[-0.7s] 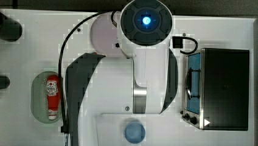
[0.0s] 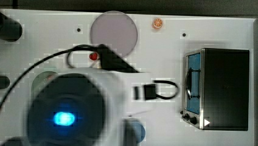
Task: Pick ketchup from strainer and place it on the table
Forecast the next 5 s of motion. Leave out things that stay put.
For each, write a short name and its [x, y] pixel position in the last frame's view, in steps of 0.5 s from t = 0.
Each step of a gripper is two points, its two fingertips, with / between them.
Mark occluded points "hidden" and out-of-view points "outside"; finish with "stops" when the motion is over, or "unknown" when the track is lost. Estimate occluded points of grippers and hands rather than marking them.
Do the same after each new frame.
red ketchup bottle: [53, 96] [53, 96] [53, 96] [53, 96] [53, 96] [53, 96] [53, 95] [54, 94] [47, 88] [62, 76] hidden
gripper: [126, 99]/[101, 79] [77, 96]/[52, 86] [50, 101]/[26, 97] [47, 101]/[26, 100] [59, 102]/[39, 101] [58, 103]/[39, 103] [60, 96]/[48, 96] [59, 97]/[48, 96] [49, 92]/[35, 90] [57, 84]/[41, 82] [115, 66]/[100, 62]

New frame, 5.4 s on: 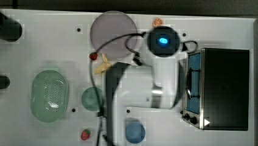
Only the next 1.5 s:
gripper: [160, 73]/[146, 67] [157, 84]/[145, 79] [146, 87]/[134, 83] [148, 89]/[132, 83]

